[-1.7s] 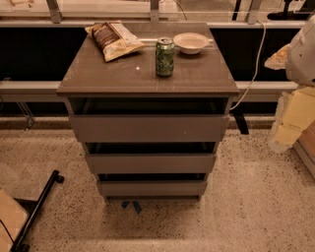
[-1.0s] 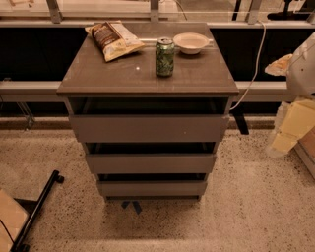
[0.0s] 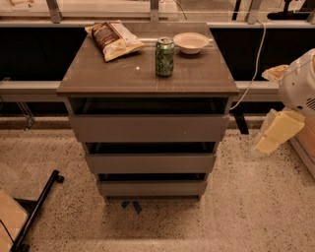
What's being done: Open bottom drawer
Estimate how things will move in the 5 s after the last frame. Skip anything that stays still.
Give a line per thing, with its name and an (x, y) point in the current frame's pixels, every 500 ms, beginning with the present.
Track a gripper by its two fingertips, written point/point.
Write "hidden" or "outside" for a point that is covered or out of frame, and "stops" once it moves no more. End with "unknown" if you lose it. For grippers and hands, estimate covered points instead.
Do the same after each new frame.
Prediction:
robot gripper with yellow fingers: (256, 154)/(262, 75) (217, 161)/(232, 93) (197, 166)/(215, 104) (189, 171)/(206, 112) (183, 180)/(203, 126) (178, 187)/(201, 137) (177, 190)/(200, 142) (176, 191)/(199, 147) (176, 192)/(198, 153) (176, 193)/(197, 158) (177, 195)/(197, 166)

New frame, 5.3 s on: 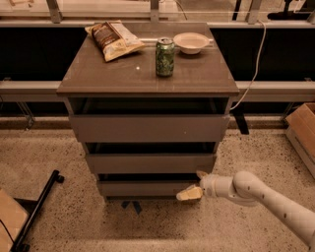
robot gripper with yellow fingers: (178, 197)/(197, 172) (177, 197)/(197, 173) (172, 197)/(192, 173) (172, 194)/(191, 174) (169, 191)/(188, 174) (167, 190)/(184, 176) (168, 187)/(180, 178) (173, 188)/(179, 185) (180, 191)/(184, 188) (182, 196)/(186, 192) (179, 195)/(183, 192)

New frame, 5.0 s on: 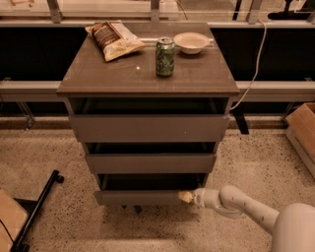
robot gripper with yellow fingers: (179, 195)/(183, 192) (173, 191)/(185, 188) (168, 191)/(186, 187) (168, 193)/(186, 189) (169, 194)/(185, 190) (173, 194)/(183, 191) (178, 194)/(180, 192) (179, 196)/(180, 194) (175, 199)/(180, 193) stops

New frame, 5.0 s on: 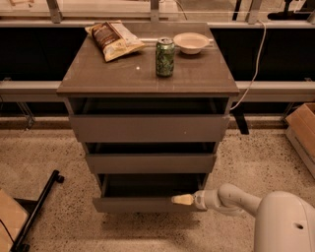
robot gripper with yellow fingers: (172, 200)/(182, 194) (176, 199)/(180, 194) (179, 199)/(181, 195) (179, 199)/(182, 195) (173, 197)/(181, 193) (167, 196)/(180, 192) (162, 202)/(176, 191) (163, 206)/(175, 192) (163, 207)/(175, 193) (165, 207)/(174, 195) (167, 207)/(174, 198)

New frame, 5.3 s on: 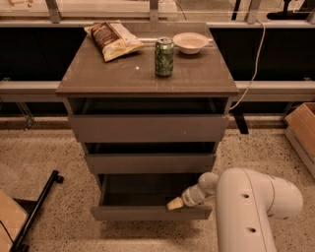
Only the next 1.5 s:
gray drawer: (151, 198) (152, 201) (152, 204) (152, 205)
robot gripper with yellow fingers: (168, 207)/(174, 199) (165, 216)/(176, 203) (165, 222)/(179, 208) (167, 224)/(181, 211)

